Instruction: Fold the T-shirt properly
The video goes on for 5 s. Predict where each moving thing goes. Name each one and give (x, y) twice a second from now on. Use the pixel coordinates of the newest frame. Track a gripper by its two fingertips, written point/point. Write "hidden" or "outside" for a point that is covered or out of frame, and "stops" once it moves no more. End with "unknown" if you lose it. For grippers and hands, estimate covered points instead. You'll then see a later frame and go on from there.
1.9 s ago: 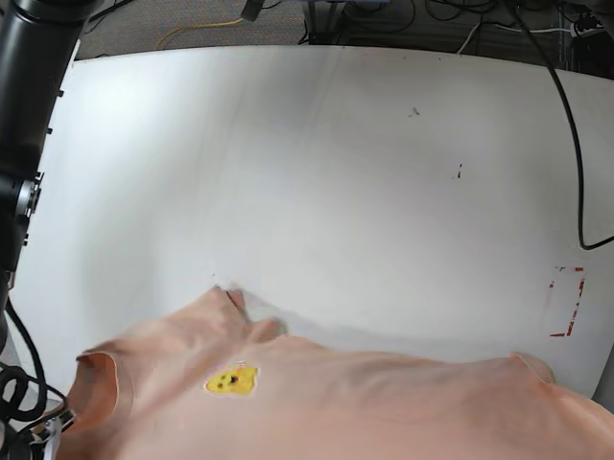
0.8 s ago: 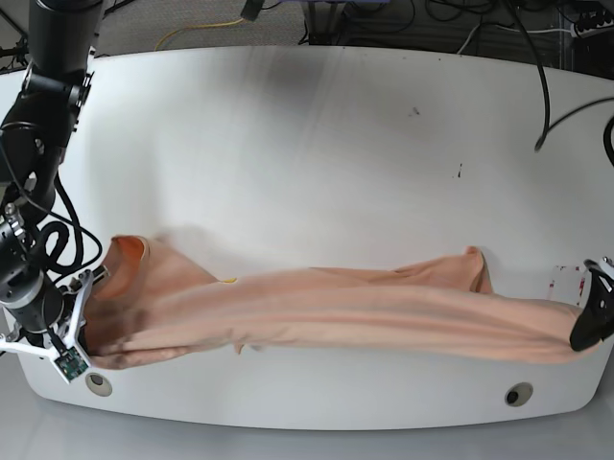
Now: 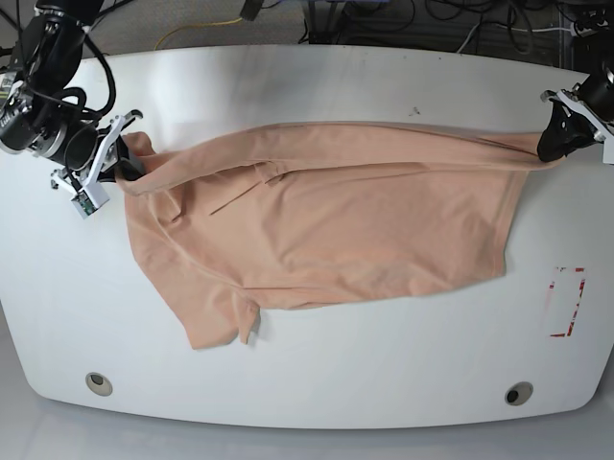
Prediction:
peach T-shirt: (317, 222) (321, 201) (331, 166) (331, 169) (331, 168) (331, 166) (331, 166) (331, 164) (335, 160) stops
robot's left gripper: (551, 170)/(550, 170) (548, 133)/(547, 133) (590, 153)/(589, 152) (596, 153)/(595, 152) (590, 184)/(558, 170) (581, 193)/(551, 179) (554, 167)/(524, 154) (547, 144)/(518, 133) (551, 138)/(522, 125) (577, 204)/(545, 193) (564, 251)/(534, 247)
robot's right gripper: (141, 180)/(141, 180) (158, 115)/(158, 116) (177, 57)/(176, 57) (170, 72)/(170, 72) (177, 82)/(156, 98) (144, 112)/(117, 126) (145, 140)/(118, 144) (139, 203)/(116, 199) (164, 242)/(141, 234) (199, 250)/(177, 243) (191, 238)/(190, 237)

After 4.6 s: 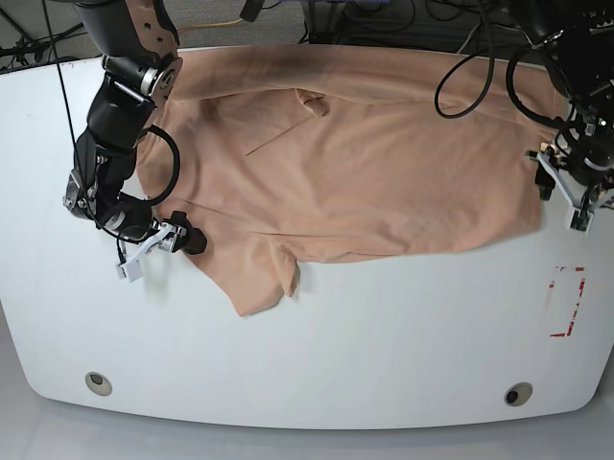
peach T-shirt: (336, 159) (336, 159) (336, 159) (336, 159) (336, 161) (336, 157) (337, 134) (341, 117) (341, 104) (341, 104) (335, 117)
robot's left gripper: (581, 219)/(549, 209) (557, 249)/(528, 248) (544, 246)/(513, 247) (539, 239)/(515, 241) (532, 258)/(531, 258) (535, 254)/(534, 254) (538, 218)/(537, 218) (553, 196)/(552, 196) (564, 160)/(556, 158) (572, 183)/(540, 174) (535, 150)/(517, 144)
robot's right gripper: (199, 249)/(178, 243) (191, 238)/(190, 237) (192, 237)/(191, 237) (192, 237)/(191, 237) (174, 250)/(173, 250) (152, 248)/(150, 248) (159, 182)/(158, 183) (171, 132)/(169, 132) (175, 117)/(168, 119) (193, 135)/(161, 148) (206, 114)/(194, 115)

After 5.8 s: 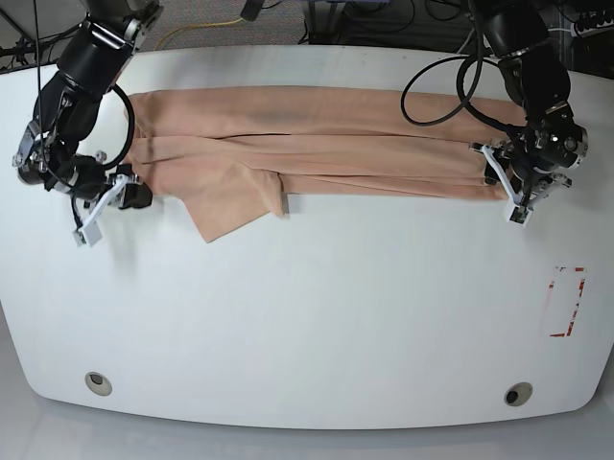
robot's left gripper: (510, 193)/(491, 186) (538, 199)/(518, 195) (549, 189)/(529, 185) (549, 189)/(529, 184) (543, 181)/(524, 177) (547, 170)/(529, 166) (545, 182)/(527, 178) (552, 172)/(523, 174) (550, 173)/(523, 176) (511, 165)/(507, 165) (479, 199)/(475, 197)
robot's right gripper: (145, 208)/(133, 208) (191, 239)/(163, 240) (220, 229)/(191, 232) (232, 227)/(222, 228) (225, 225)/(224, 226) (200, 148)/(199, 148) (199, 120)/(176, 128) (217, 133)/(194, 138) (216, 138)/(193, 143) stops

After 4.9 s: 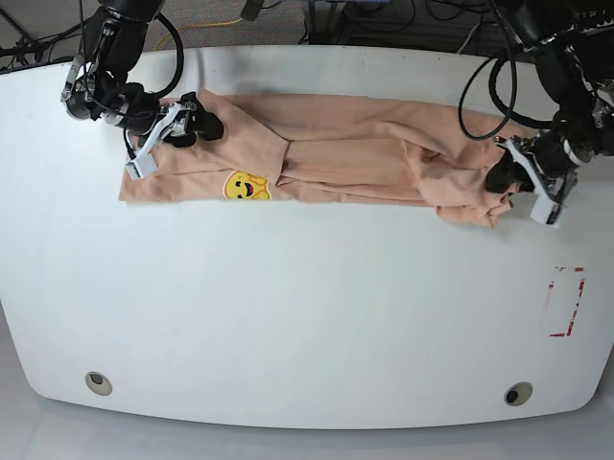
peach T-shirt: (321, 153) (281, 154) (272, 154) (269, 154) (269, 153) (270, 153) (270, 152) (268, 152) (263, 159) (299, 168) (323, 165)
robot's left gripper: (502, 193)/(498, 191) (407, 192)/(403, 189) (356, 190)/(352, 187) (325, 206)/(303, 180) (397, 227)/(372, 206) (413, 178)/(390, 160) (407, 171)/(391, 160) (393, 178)/(377, 168) (389, 189)/(373, 183) stops
robot's right gripper: (216, 138)/(193, 142) (217, 140)/(195, 143) (217, 143)/(195, 146) (217, 143)/(195, 146) (212, 149)/(188, 153) (141, 169)/(122, 164) (150, 170)/(135, 163) (173, 172)/(166, 168) (164, 183)/(162, 183) (263, 190)/(261, 192) (328, 182)/(326, 185)

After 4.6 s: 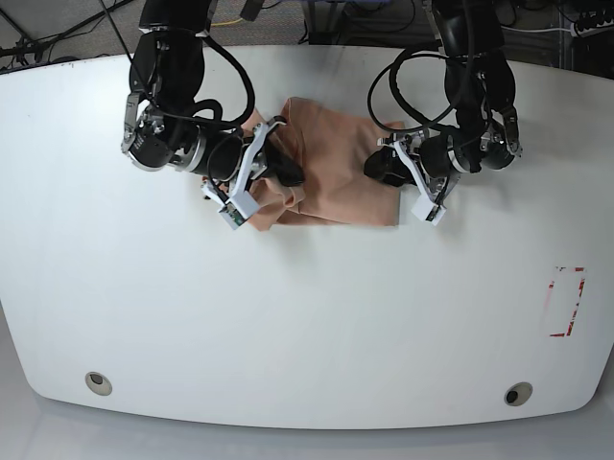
peach T-shirt: (312, 166) (325, 165) (332, 165) (340, 165) (341, 164) (341, 164) (341, 164) (341, 166) (341, 164) (350, 166) (350, 166)
robot's left gripper: (389, 190)/(373, 184) (389, 188)/(373, 183) (388, 188)/(373, 182) (457, 216)/(438, 209) (553, 212)/(534, 208) (552, 191)/(535, 188) (535, 179)/(517, 174) (533, 174)/(515, 170) (532, 174)/(515, 169) (520, 169)/(502, 164) (470, 166)/(454, 156)
robot's right gripper: (287, 187)/(284, 189) (340, 185)/(337, 188) (357, 176)/(339, 197) (393, 168)/(376, 195) (358, 176)/(339, 203) (349, 208)/(329, 231) (378, 205)/(359, 229) (365, 221)/(364, 221) (391, 223)/(390, 224) (434, 235)/(433, 236) (442, 230)/(420, 259)

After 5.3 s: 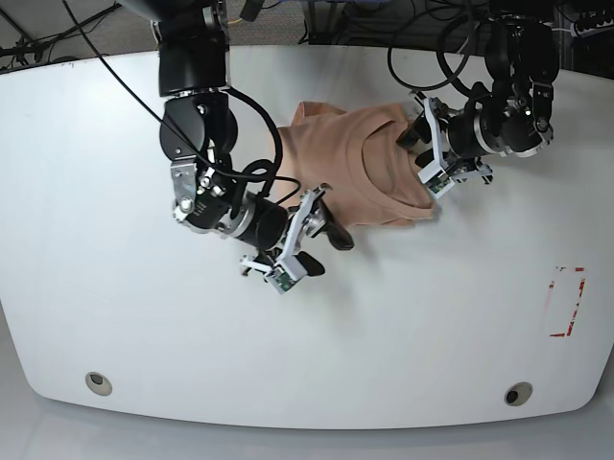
peach T-shirt: (350, 166) (350, 166) (358, 177) (366, 189) (369, 195) (376, 193) (397, 192) (423, 197) (448, 202) (501, 200) (589, 178)
robot's left gripper: (416, 171)/(401, 155) (370, 181)/(357, 162) (393, 190)/(380, 173) (428, 244)/(415, 228) (435, 262)/(418, 246) (399, 187)/(384, 171) (481, 227)/(465, 213) (425, 231)/(405, 216) (412, 206)/(383, 191) (524, 231)/(496, 223) (612, 193)/(587, 184)
robot's right gripper: (352, 247)/(327, 269) (316, 227)/(305, 236) (311, 213)/(301, 220) (310, 193)/(299, 201) (318, 201)/(308, 212) (316, 174)/(306, 184) (384, 132)/(375, 143) (325, 190)/(313, 200) (280, 203)/(267, 210) (276, 199)/(264, 207) (271, 205)/(258, 213)

